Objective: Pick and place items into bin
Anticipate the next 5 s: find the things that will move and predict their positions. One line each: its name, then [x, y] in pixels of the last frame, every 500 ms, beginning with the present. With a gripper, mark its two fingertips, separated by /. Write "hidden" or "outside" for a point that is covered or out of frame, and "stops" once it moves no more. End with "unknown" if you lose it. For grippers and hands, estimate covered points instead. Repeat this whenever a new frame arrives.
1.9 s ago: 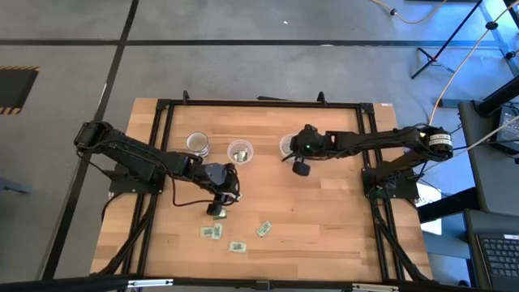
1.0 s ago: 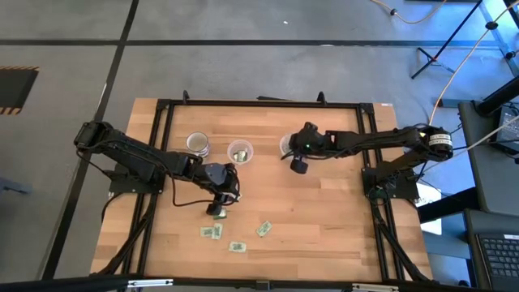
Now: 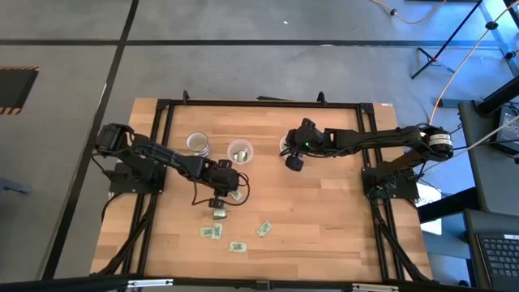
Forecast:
green and white packet: [235, 194] [236, 195] [236, 195] [247, 174] [256, 154] [258, 145] [260, 145] [262, 144] [263, 144] [263, 143] [268, 141]
robot's left gripper: [231, 187]/[231, 191] [232, 191]/[232, 194] [232, 193]/[232, 193] [240, 182]/[240, 182] [254, 148]/[254, 148] [254, 142]/[254, 142] [256, 140]/[256, 140] [258, 140]/[258, 140] [258, 140]/[259, 141] [258, 139]/[260, 143] [251, 142]/[255, 148]
robot's right gripper: [285, 145]/[287, 140] [285, 145]/[287, 140] [284, 145]/[286, 139] [276, 172]/[275, 166] [271, 166]/[271, 160] [265, 157]/[267, 151] [264, 153]/[266, 147] [264, 147]/[266, 141] [264, 146]/[265, 144] [264, 146]/[264, 146] [270, 144]/[270, 144]

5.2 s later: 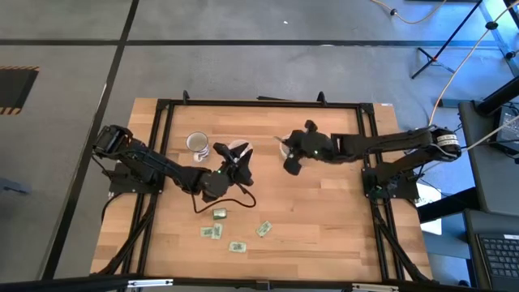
green and white packet: [279, 140] [289, 144] [290, 147] stops
robot's left gripper: [248, 143]/[252, 149] [258, 169]/[259, 176] [254, 203]/[251, 209] [246, 202]/[244, 208] [223, 203]/[223, 207] [227, 204]/[226, 209] [227, 205]/[226, 211] [225, 207]/[223, 212] [224, 210]/[223, 212] [232, 201]/[232, 201] [246, 157]/[246, 157]
robot's right gripper: [282, 142]/[282, 142] [295, 141]/[295, 141] [295, 151]/[295, 150] [294, 152]/[295, 151] [294, 149]/[297, 144] [294, 149]/[297, 144] [294, 149]/[297, 144] [294, 149]/[297, 144] [294, 149]/[297, 144] [294, 149]/[297, 144] [293, 144]/[296, 139]

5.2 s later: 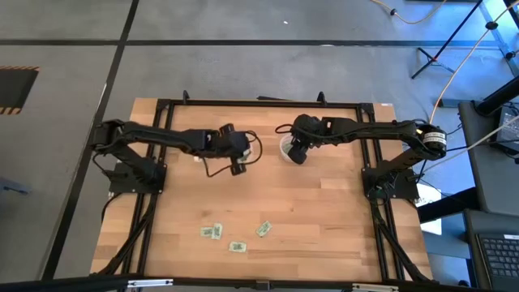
green and white packet: [264, 229] [264, 229] [264, 229] [264, 229] [264, 229] [264, 229] [264, 229] [266, 226] [269, 221] [273, 208] [281, 176]
robot's left gripper: [246, 150]/[246, 150] [242, 146]/[242, 146] [241, 148]/[241, 148] [241, 149]/[241, 149] [241, 147]/[242, 150] [242, 146]/[243, 150] [247, 141]/[249, 145] [251, 140]/[252, 144] [251, 144]/[252, 149] [249, 155]/[250, 159] [242, 179]/[241, 184]
robot's right gripper: [293, 144]/[297, 139] [293, 144]/[297, 139] [290, 142]/[294, 137] [284, 145]/[286, 138] [280, 187]/[279, 180] [273, 219]/[270, 212] [270, 227]/[267, 223] [269, 227]/[268, 224] [270, 225]/[270, 225] [277, 201]/[277, 201] [287, 157]/[287, 157]

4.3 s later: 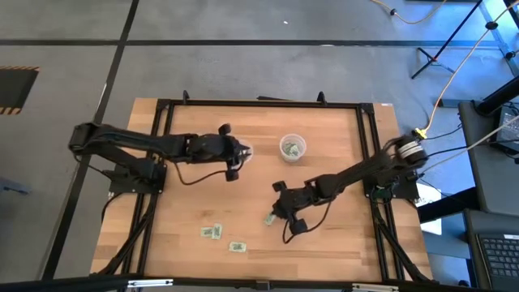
green and white packet: [271, 218] [279, 187] [286, 155] hidden hidden hidden hidden hidden hidden [293, 150] [293, 150]
green and white packet: [217, 231] [217, 231] [217, 231] [217, 231] [217, 231] [217, 231] hidden hidden [234, 202] [247, 176] [251, 167]
robot's left gripper: [250, 149]/[250, 154] [245, 171]/[245, 176] [235, 188]/[234, 193] [224, 199]/[223, 204] [221, 214]/[220, 219] [218, 222]/[217, 226] [217, 225]/[216, 228] [216, 226]/[216, 226] [233, 197]/[233, 197] [249, 168]/[249, 169] [249, 161]/[249, 161]
robot's right gripper: [273, 215]/[273, 215] [284, 168]/[284, 168] [293, 148]/[293, 148] [295, 149]/[295, 148] [296, 144]/[298, 138] [293, 139]/[296, 134] [288, 141]/[291, 135] [283, 149]/[286, 143] [271, 175]/[271, 167] [259, 181]/[259, 173] [256, 177]/[256, 169]

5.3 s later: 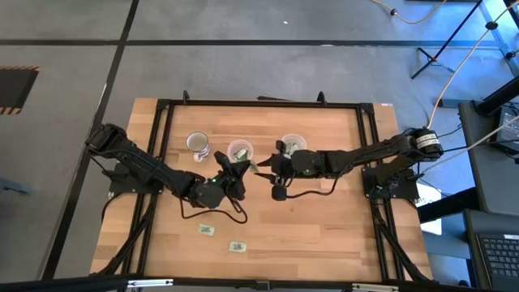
green and white packet: [253, 166] [255, 166] [256, 166] [259, 166] [286, 148] [288, 148] hidden hidden hidden hidden hidden
robot's left gripper: [250, 161]/[250, 161] [254, 164]/[254, 164] [254, 163]/[254, 165] [242, 158]/[245, 163] [247, 197]/[246, 203] [223, 218]/[223, 223] [210, 214]/[211, 219] [204, 214]/[205, 219] [201, 223]/[201, 228] stops
robot's right gripper: [255, 174]/[255, 166] [253, 172]/[254, 165] [254, 169]/[254, 168] [258, 168]/[258, 168] [285, 151]/[285, 151] [290, 144]/[290, 143] [290, 147]/[290, 147] [290, 148]/[291, 146] stops

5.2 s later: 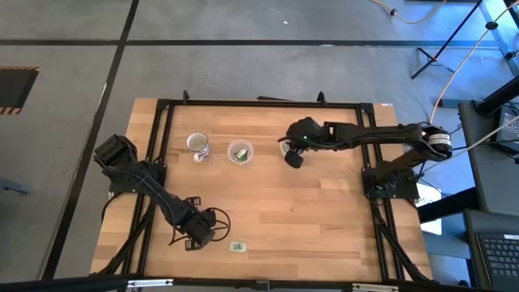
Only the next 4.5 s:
green and white packet: hidden hidden [247, 178] [258, 169] [259, 168] [259, 168] [260, 167] stops
robot's left gripper: [198, 225]/[198, 226] [215, 206]/[215, 206] [245, 174]/[245, 174] [256, 166]/[256, 166] [254, 163]/[254, 163] [254, 163]/[254, 163] [256, 162]/[256, 162] [258, 162]/[258, 162] stops
robot's right gripper: [286, 144]/[288, 140] [278, 156]/[279, 152] [272, 171]/[272, 167] [268, 175]/[268, 171] [269, 176]/[269, 171] [268, 176]/[268, 170] [267, 180]/[266, 165] [263, 175]/[264, 161] [263, 170]/[263, 166] [263, 168]/[263, 168]

